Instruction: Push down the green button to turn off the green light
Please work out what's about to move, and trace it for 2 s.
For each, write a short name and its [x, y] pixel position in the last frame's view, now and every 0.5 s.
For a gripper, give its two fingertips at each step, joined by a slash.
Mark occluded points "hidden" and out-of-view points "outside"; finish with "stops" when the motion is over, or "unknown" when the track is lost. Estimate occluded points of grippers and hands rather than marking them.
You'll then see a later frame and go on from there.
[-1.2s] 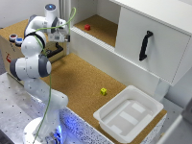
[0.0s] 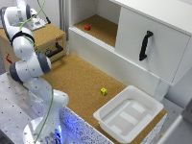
gripper: [34, 30]/[23, 34] [28, 32]/[24, 34] [26, 34]/[26, 34] [26, 37]/[26, 37] [26, 39]/[26, 39]

